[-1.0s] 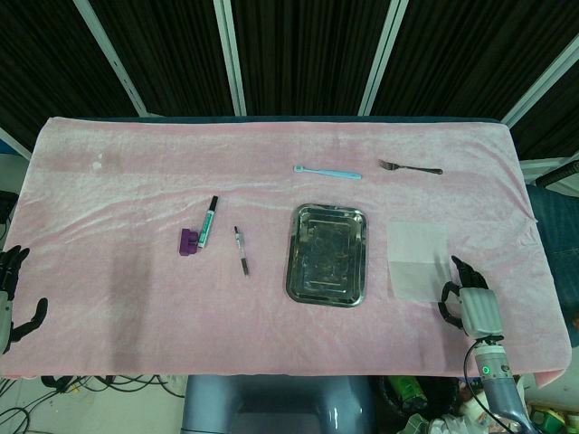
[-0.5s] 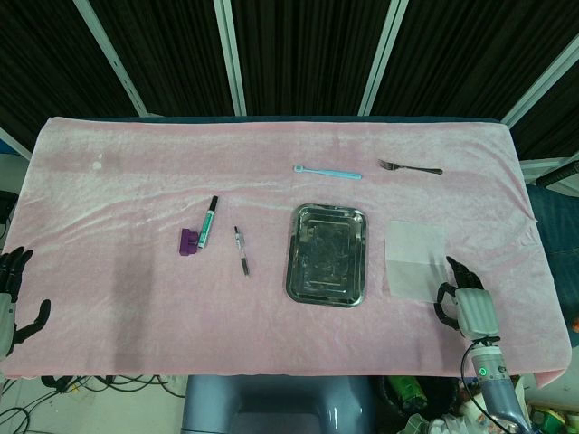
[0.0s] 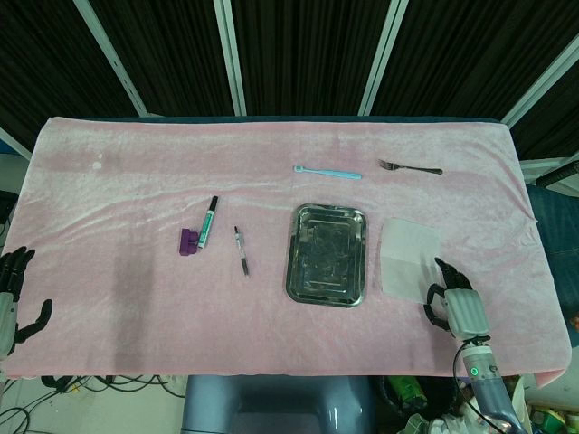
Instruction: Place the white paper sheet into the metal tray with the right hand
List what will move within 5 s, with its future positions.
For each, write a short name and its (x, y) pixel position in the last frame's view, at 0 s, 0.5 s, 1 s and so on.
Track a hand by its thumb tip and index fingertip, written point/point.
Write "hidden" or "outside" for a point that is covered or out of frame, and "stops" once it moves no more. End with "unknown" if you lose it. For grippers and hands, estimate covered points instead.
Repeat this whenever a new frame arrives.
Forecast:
white paper sheet: (411, 260) (398, 256) (362, 252) (349, 254) (337, 257) (330, 253) stops
right robot hand: (443, 294)/(441, 289) (414, 288)/(412, 284) (390, 282)/(388, 278) (375, 284)/(373, 279) (364, 285)/(363, 279) (353, 280)/(352, 275) (351, 280)/(349, 274) (348, 284)/(345, 277) (348, 290)/(341, 278) (347, 296)/(337, 274) (342, 279)/(334, 250)

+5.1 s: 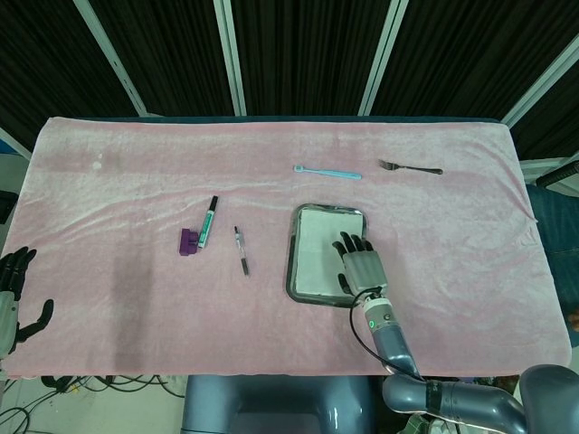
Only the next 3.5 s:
right robot hand: (341, 275)/(334, 244) (332, 272)/(325, 238) (329, 275)/(321, 241) (329, 278)/(320, 246) (327, 280)/(318, 248) (330, 275)/(321, 240) (366, 266)/(359, 228) (413, 261)/(408, 221)

